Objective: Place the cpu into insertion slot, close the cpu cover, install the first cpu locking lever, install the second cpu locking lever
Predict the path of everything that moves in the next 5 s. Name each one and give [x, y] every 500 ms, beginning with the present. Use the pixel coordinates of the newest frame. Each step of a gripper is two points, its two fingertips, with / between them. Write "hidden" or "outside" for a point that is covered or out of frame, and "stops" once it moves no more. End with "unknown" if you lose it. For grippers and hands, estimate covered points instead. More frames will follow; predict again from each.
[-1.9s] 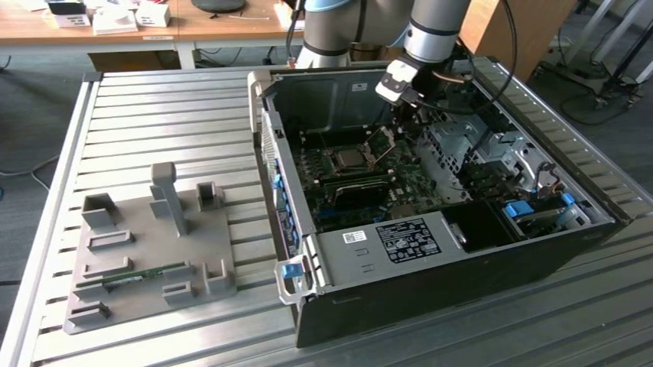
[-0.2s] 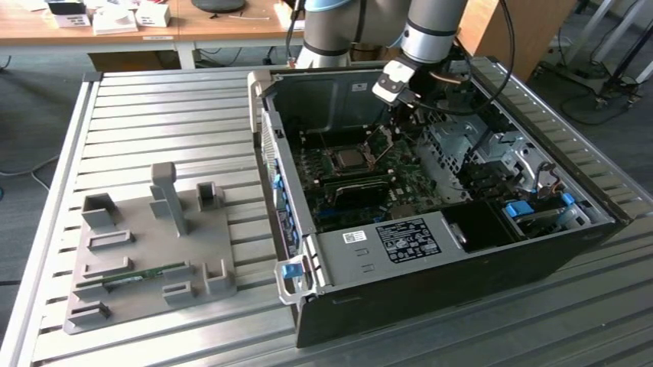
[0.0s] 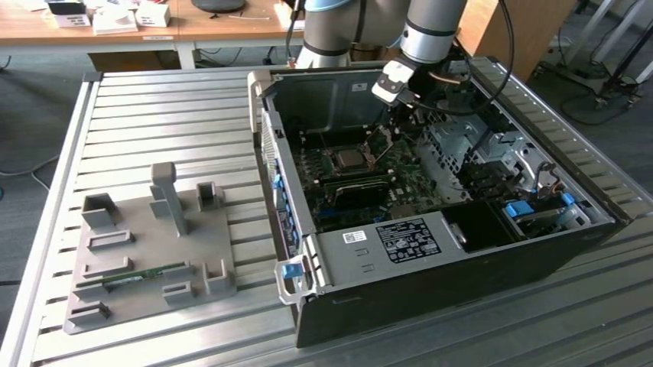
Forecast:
metal CPU socket cover: [379, 144] [377, 144] [375, 144] [373, 144] [373, 144] [372, 144] [369, 145] [366, 146] [361, 151] [355, 155] [351, 159]
black robot gripper: [389, 136]/[393, 139] [386, 137]/[390, 140] [382, 138]/[387, 141] [380, 139]/[384, 142] [380, 139]/[384, 142] [377, 139]/[381, 142] [373, 140]/[377, 143] [368, 141]/[372, 144] stops

